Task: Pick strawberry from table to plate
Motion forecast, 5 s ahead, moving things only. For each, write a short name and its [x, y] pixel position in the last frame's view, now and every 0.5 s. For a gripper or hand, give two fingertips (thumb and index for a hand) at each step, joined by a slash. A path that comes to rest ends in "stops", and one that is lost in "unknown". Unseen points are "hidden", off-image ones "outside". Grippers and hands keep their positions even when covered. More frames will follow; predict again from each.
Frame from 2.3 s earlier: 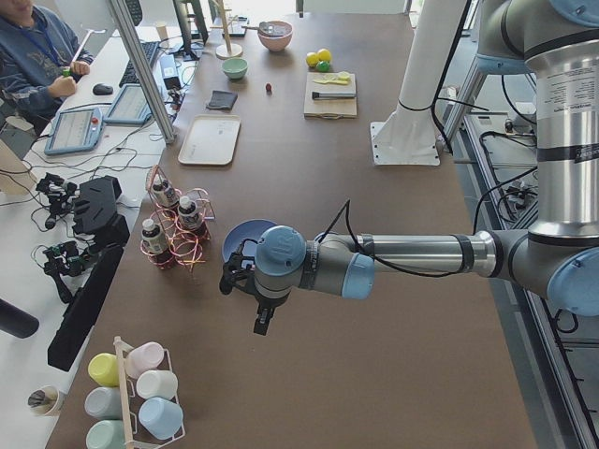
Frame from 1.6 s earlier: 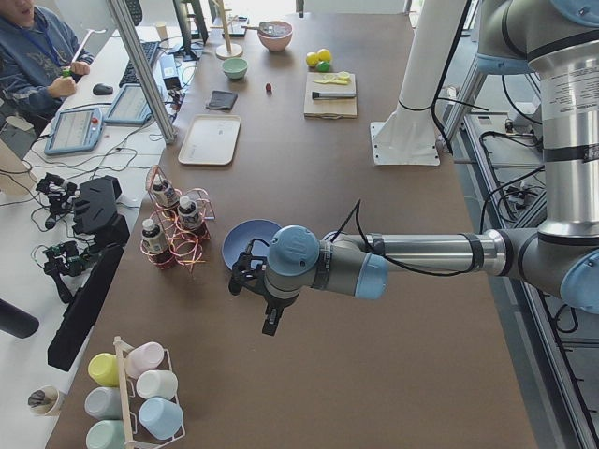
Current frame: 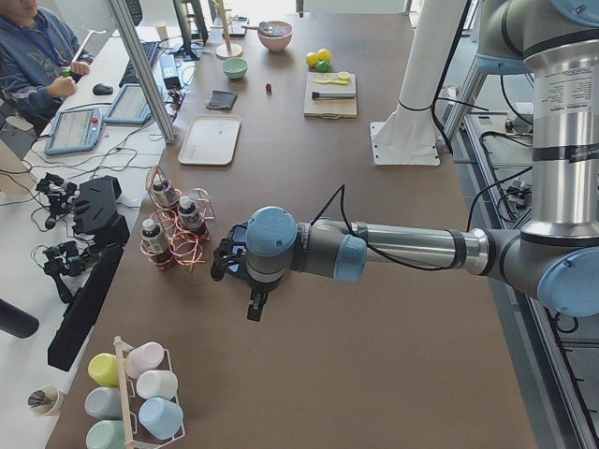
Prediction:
blue plate: [254, 247] [254, 247] [254, 247] [254, 247] [254, 247] [256, 247] [257, 247] [257, 247] [259, 245] [261, 212] [264, 179]
robot's left gripper: [256, 312]/[266, 278] [240, 300]/[253, 268] [223, 284]/[242, 256] [225, 284]/[239, 258] [231, 283]/[244, 258] [234, 289]/[247, 265] [238, 290]/[251, 268] [240, 289]/[251, 270] [244, 279]/[246, 275] [240, 247]/[240, 246] [250, 204]/[250, 203]
robot's right gripper: [302, 20]/[302, 11] [301, 19]/[301, 11] [298, 18]/[297, 10] [292, 17]/[289, 9] stops

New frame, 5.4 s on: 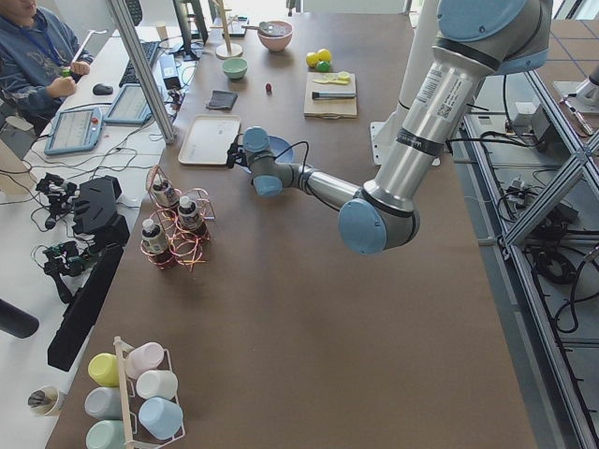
blue plate: [266, 155] [274, 143] [277, 138] stops
robot's left gripper: [259, 180]/[259, 179] [269, 161]/[269, 160] [274, 157]/[274, 157] [270, 164]/[272, 154] [253, 191]/[261, 170] [226, 228]/[237, 204] [225, 282]/[237, 252] [232, 300]/[245, 269] stops
robot's right gripper: [290, 18]/[288, 11] [290, 19]/[288, 11] [290, 19]/[288, 12] [289, 21]/[286, 13] [278, 42]/[277, 33] [272, 68]/[274, 58] [267, 80]/[268, 70] [263, 90]/[264, 80] [265, 93]/[266, 84] [266, 95]/[267, 87] [263, 93]/[265, 90]

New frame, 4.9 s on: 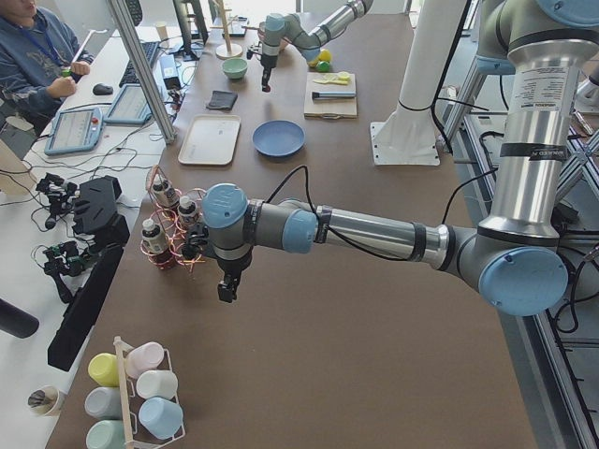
red strawberry: [269, 88] [266, 101] [272, 118] [278, 133] stops
robot's left gripper: [233, 297]/[246, 266] [233, 298]/[246, 267] [238, 298]/[250, 267] [242, 301]/[253, 269] [242, 301]/[253, 269] [242, 301]/[253, 269] [242, 301]/[254, 270] [246, 306]/[257, 275] [254, 312]/[262, 280] stops
robot's right gripper: [264, 93]/[265, 90] [261, 103]/[264, 100] [272, 125]/[276, 122] [272, 137]/[275, 134] [271, 140]/[274, 136] [273, 141]/[276, 137] [266, 136]/[274, 126] [253, 102]/[260, 91] [260, 56]/[262, 45] [276, 27]/[275, 17] [290, 17]/[288, 8]

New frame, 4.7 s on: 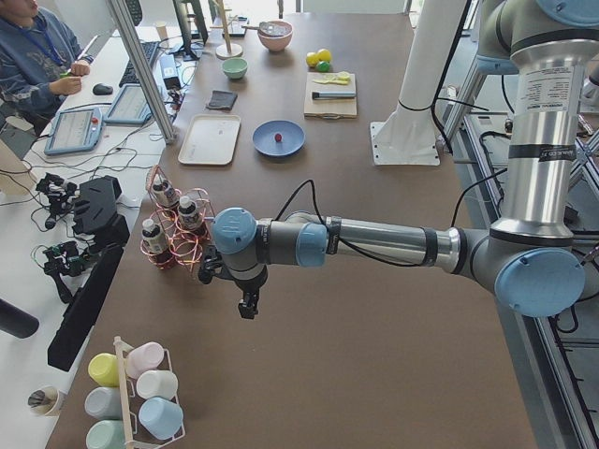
hand on the left: [75, 77]/[81, 80] [75, 76]/[81, 80] [75, 76]/[81, 80] [70, 71]/[74, 73] [42, 43]/[39, 38] [34, 37]/[31, 31] [48, 52]/[50, 52] [63, 67]/[69, 73] [68, 72]/[75, 76] [72, 77]/[79, 79] [72, 78]/[80, 79]
robot's right gripper: [281, 21]/[280, 11] [292, 18]/[291, 8] [296, 20]/[296, 11] stops

